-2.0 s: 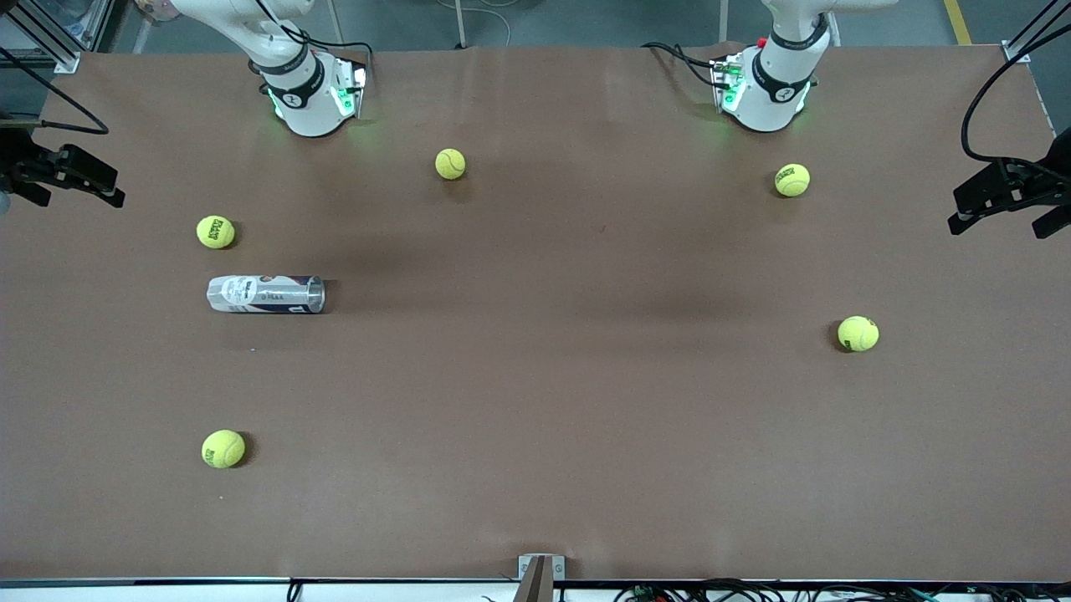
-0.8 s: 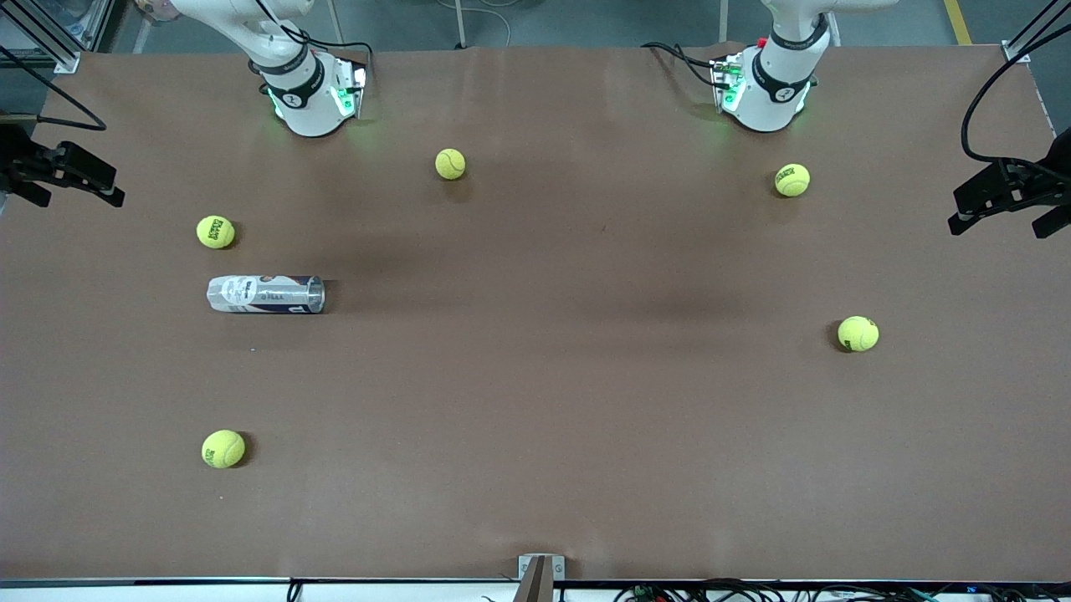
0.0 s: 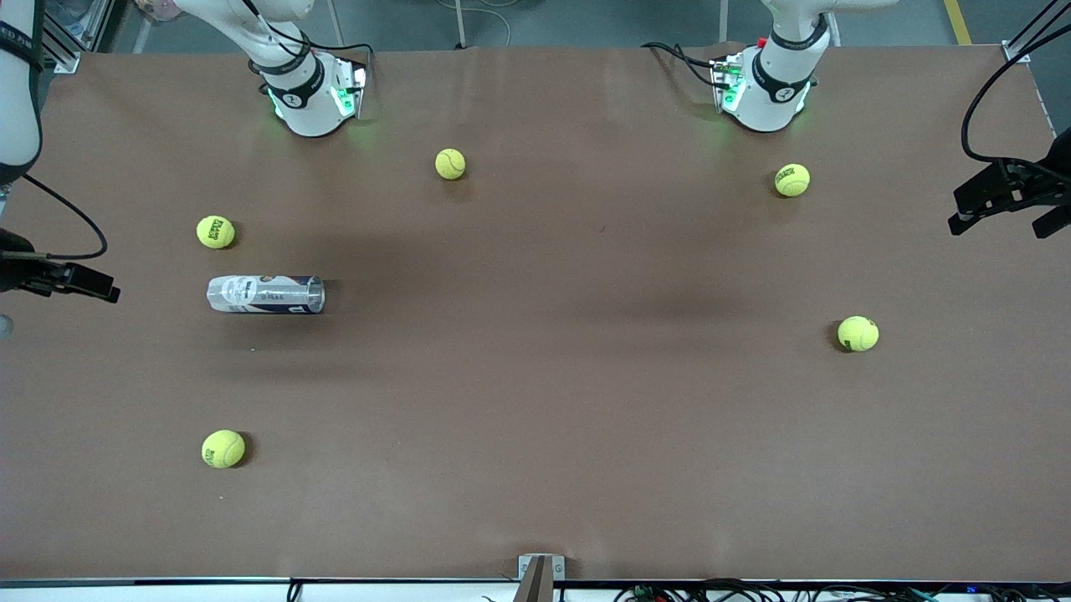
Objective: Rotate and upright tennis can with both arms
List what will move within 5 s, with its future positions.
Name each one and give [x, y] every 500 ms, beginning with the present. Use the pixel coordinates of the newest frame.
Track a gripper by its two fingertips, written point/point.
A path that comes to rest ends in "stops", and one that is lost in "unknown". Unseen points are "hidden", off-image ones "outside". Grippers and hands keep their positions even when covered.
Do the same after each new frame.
tennis ball can: [266, 294] [266, 294] [266, 294] [266, 294] [266, 294] [266, 294] [266, 294] [266, 294] [266, 294] [286, 293] [313, 292]
robot's right gripper: [52, 289]/[113, 295] [67, 268]/[102, 308] [149, 255]/[157, 308] [160, 255]/[166, 307] [193, 259]/[197, 308] [214, 261]/[215, 307] [221, 259]/[221, 304] [254, 266]/[250, 308] [268, 275]/[263, 315] [271, 282]/[268, 310] [289, 279]/[286, 305]

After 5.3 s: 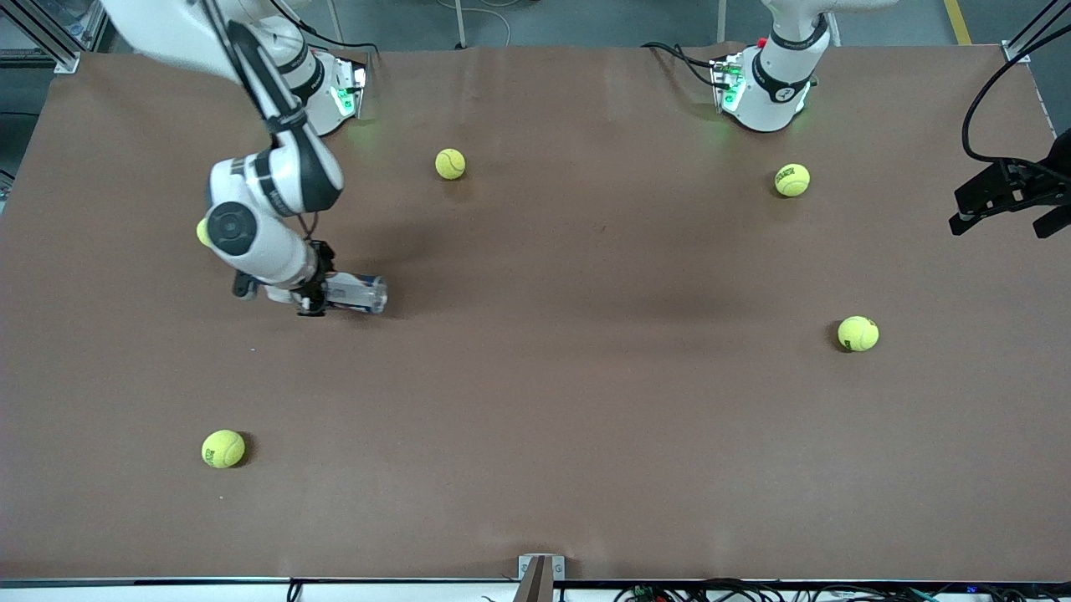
tennis ball can: [328, 291] [447, 289] [546, 294] [585, 288] stops
robot's left gripper: [956, 229]/[1035, 231] [957, 229]/[1035, 231] [957, 229]/[1035, 231] [956, 229]/[1035, 231] [955, 229]/[1033, 231] [879, 243]/[946, 249] [771, 270]/[814, 274] [713, 277]/[736, 273] [659, 274]/[672, 274] [630, 284]/[638, 290] [619, 291]/[622, 293]
robot's right gripper: [336, 276]/[331, 304] [453, 276]/[447, 304] [556, 283]/[555, 310] [585, 277]/[589, 302] [584, 274]/[589, 305] [584, 269]/[591, 307] [576, 260]/[582, 301] [476, 291]/[503, 333] [301, 328]/[350, 352] [122, 326]/[182, 332] [51, 314]/[115, 316]

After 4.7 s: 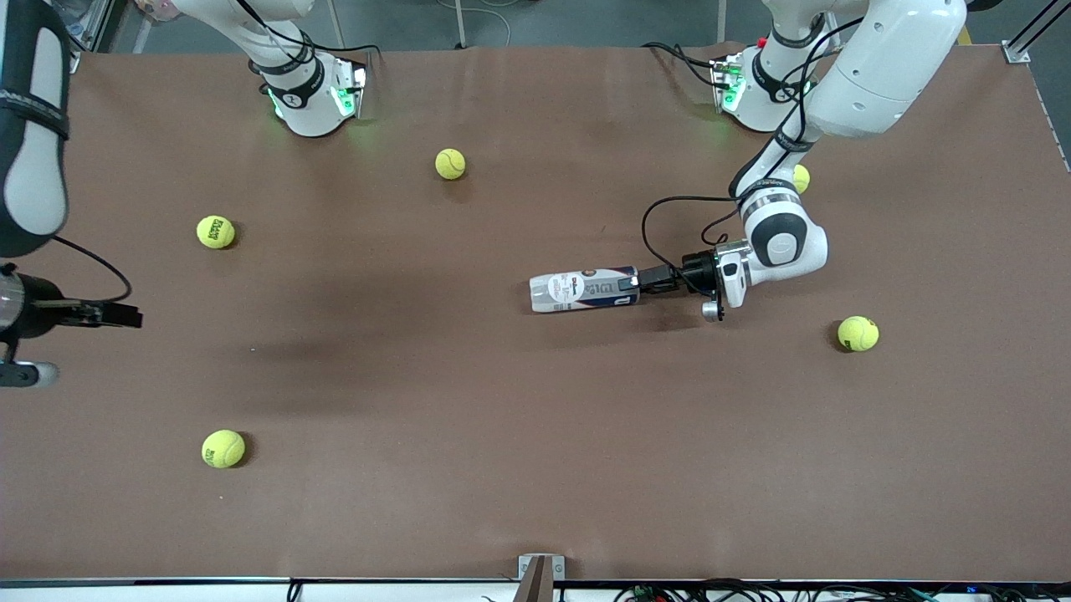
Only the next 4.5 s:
tennis ball can: [584, 289] [582, 294] [587, 308] [620, 300] [609, 280] [590, 259] stops
robot's left gripper: [620, 288]/[626, 292] [619, 295]/[620, 295] [623, 313]/[623, 313] [647, 306]/[649, 305] [624, 288]/[626, 287] [571, 258]/[573, 257] [562, 263]/[564, 262] [553, 267]/[570, 263] [546, 267]/[598, 250] [655, 304]/[714, 283]
robot's right gripper: [74, 318]/[136, 320] [44, 314]/[110, 316] [44, 299]/[111, 300] [42, 279]/[109, 279] [49, 255]/[117, 255] [24, 218]/[95, 218] [11, 191]/[83, 191] stops

